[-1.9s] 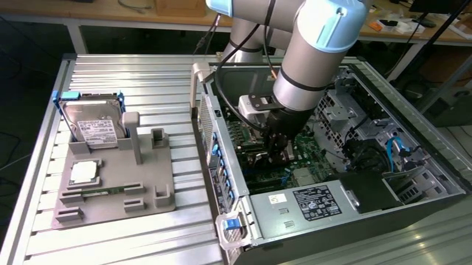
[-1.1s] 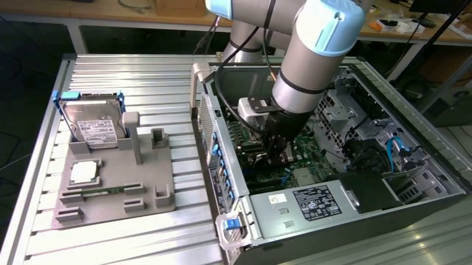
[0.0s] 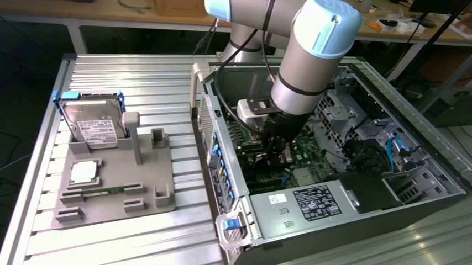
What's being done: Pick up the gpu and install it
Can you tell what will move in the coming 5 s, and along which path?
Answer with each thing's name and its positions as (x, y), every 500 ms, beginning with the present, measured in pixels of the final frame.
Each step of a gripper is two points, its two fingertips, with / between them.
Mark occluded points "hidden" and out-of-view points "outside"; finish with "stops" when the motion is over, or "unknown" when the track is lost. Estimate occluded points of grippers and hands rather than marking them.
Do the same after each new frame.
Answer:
gripper: (263, 158)/(265, 165) (263, 158)/(265, 165) (262, 158)/(265, 165) (262, 158)/(265, 165) (262, 158)/(265, 165) (262, 157)/(266, 166) (263, 154)/(267, 163) (264, 152)/(268, 161) (265, 151)/(269, 160) (267, 146)/(271, 156) (268, 144)/(272, 153)

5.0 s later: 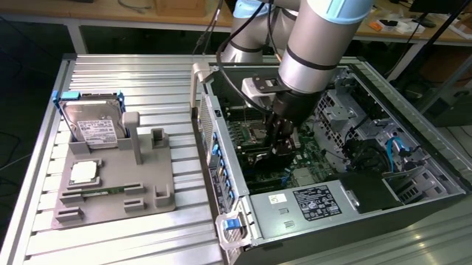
gripper: (268, 144)/(272, 153) (268, 143)/(272, 152) (269, 145)/(270, 147) (269, 146)/(269, 146) (269, 146)/(269, 146) (269, 146)/(269, 146) (268, 146)/(268, 146) (257, 147)/(257, 147) (249, 147)/(249, 147) (243, 146)/(243, 147) (237, 145)/(237, 146)

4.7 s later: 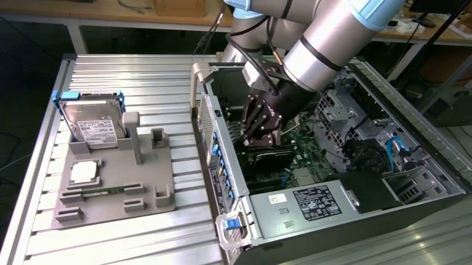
gripper: (240, 146)/(241, 146) (235, 145)/(235, 145) (234, 146)/(234, 146) (233, 146)/(233, 146) (232, 148)/(232, 148) (234, 148)/(234, 148) (236, 147)/(237, 147) (232, 145)/(232, 145) stops

